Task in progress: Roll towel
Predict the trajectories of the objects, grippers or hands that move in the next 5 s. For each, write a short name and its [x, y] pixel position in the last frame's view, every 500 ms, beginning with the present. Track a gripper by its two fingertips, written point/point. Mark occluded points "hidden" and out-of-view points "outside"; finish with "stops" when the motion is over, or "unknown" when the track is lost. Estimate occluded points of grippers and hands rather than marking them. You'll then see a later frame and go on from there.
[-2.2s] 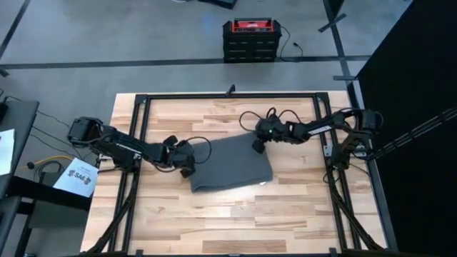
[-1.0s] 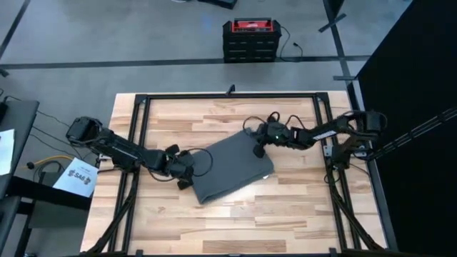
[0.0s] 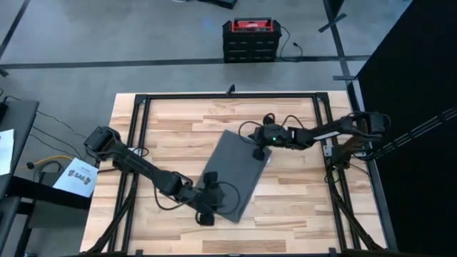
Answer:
dark gray towel: [233, 175] [232, 175] [235, 182] [240, 184] [240, 176] [237, 165] [243, 165] [250, 169] stops
left gripper: [215, 203]/[215, 193] [214, 181]/[211, 173] [214, 197]/[212, 191] [209, 185]/[206, 178] [208, 188]/[203, 180] [207, 175]/[202, 167] [210, 165]/[206, 155] [214, 160]/[211, 150] [213, 153]/[211, 144] stops
right gripper: [251, 143]/[251, 136] [252, 178]/[252, 171] [252, 148]/[253, 140] [264, 181]/[264, 173] [265, 177]/[265, 169] [264, 159]/[265, 151] [265, 157]/[266, 148] [264, 155]/[265, 146] [263, 150]/[264, 142] [262, 147]/[263, 141] [262, 145]/[263, 141]

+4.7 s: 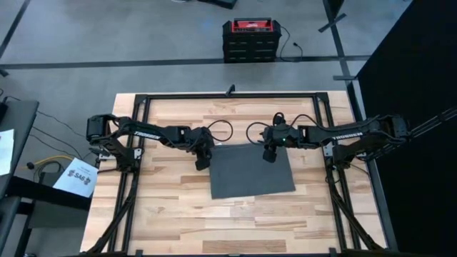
dark gray towel: [251, 169] [248, 169] [246, 165] [246, 165] [244, 162] [241, 158] [240, 155] [239, 153] [239, 153] [239, 153] [235, 149]
left gripper: [213, 151]/[212, 148] [213, 149]/[212, 146] [214, 143]/[212, 140] [214, 147]/[212, 143] [212, 152]/[211, 148] [210, 158]/[209, 154] [208, 160]/[207, 156] [204, 158]/[203, 154] [201, 161]/[199, 154] [205, 158]/[202, 150] [200, 153]/[197, 143]
right gripper: [262, 145]/[263, 141] [262, 145]/[263, 141] [264, 146]/[264, 143] [261, 159]/[262, 155] [261, 161]/[261, 156] [261, 156]/[262, 151] [264, 154]/[265, 150] [266, 153]/[267, 149] [270, 151]/[271, 147] [268, 153]/[268, 149] [261, 162]/[261, 158]

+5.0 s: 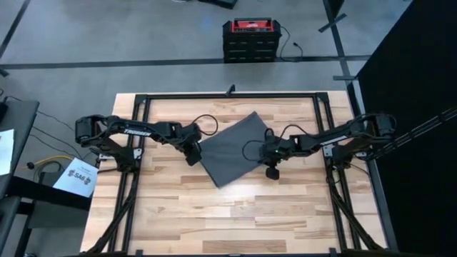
left gripper: [200, 153]/[197, 143] [202, 149]/[201, 140] [201, 148]/[203, 139] [201, 147]/[203, 141] [200, 148]/[202, 142] [199, 149]/[202, 143] [200, 149]/[202, 144] [202, 150]/[203, 145] [202, 148]/[203, 143] [201, 145]/[203, 139] [200, 142]/[203, 136]

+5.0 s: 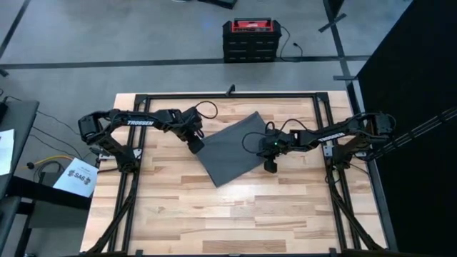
dark gray towel: [234, 149] [235, 149] [234, 149] [236, 158] [235, 165] [232, 169] [230, 170] [230, 171] [231, 173] [228, 161] [221, 159]
left gripper: [200, 142]/[203, 136] [203, 143]/[206, 138] [202, 141]/[206, 136] [203, 165]/[205, 158] [201, 181]/[203, 173] [197, 182]/[200, 174] [195, 181]/[198, 174] [201, 183]/[202, 178] [201, 185]/[202, 181] [191, 175]/[191, 171] [188, 179]/[187, 176]
right gripper: [258, 156]/[258, 151] [258, 156]/[258, 151] [256, 155]/[257, 151] [247, 146]/[246, 140] [236, 141]/[233, 134] [222, 140]/[219, 134] [216, 142]/[213, 135] [218, 138]/[215, 133] [218, 137]/[216, 133] [222, 124]/[221, 121] [232, 142]/[231, 138]

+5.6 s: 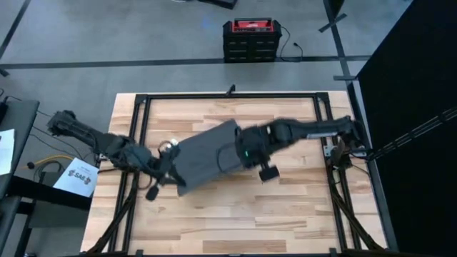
dark gray towel: [212, 157] [215, 176] [215, 173] [216, 165] [216, 162] [216, 160] [214, 158] [212, 155] stops
left gripper: [184, 185]/[184, 182] [193, 227]/[193, 223] [199, 210]/[198, 206] [189, 193]/[188, 190] [185, 170]/[184, 167] [179, 163]/[178, 159] [177, 160]/[176, 157] [175, 159]/[174, 156] [174, 157]/[171, 154] [174, 157]/[171, 151] [175, 157]/[170, 149]
right gripper: [244, 163]/[243, 159] [247, 204]/[246, 201] [241, 186]/[239, 183] [234, 163]/[233, 158] [227, 150]/[227, 145] [224, 142]/[224, 138] [221, 138]/[221, 133] [219, 134]/[219, 130] [217, 132]/[217, 128] stops

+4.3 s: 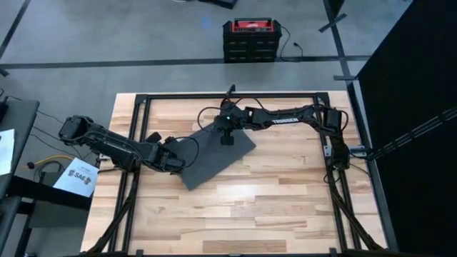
dark gray towel: [211, 153] [211, 153] [211, 153] [211, 151] [211, 149] [211, 147] [218, 149] [225, 152] [231, 154] [235, 153] [238, 152]
left gripper: [174, 156]/[171, 152] [176, 158]/[171, 151] [174, 155]/[169, 147] [176, 156]/[171, 149] [178, 157]/[173, 150] [179, 158]/[175, 152] [188, 164]/[184, 158] [196, 170]/[193, 163] [205, 176]/[203, 168] [209, 180]/[207, 173] [213, 185]/[211, 178]
right gripper: [217, 131]/[217, 127] [218, 133]/[218, 125] [218, 132]/[218, 124] [223, 132]/[223, 124] [228, 132]/[229, 124] [233, 132]/[234, 124] [238, 150]/[238, 142] [243, 168]/[242, 160] [247, 186]/[246, 178] [255, 185]/[255, 177] [263, 185]/[263, 176]

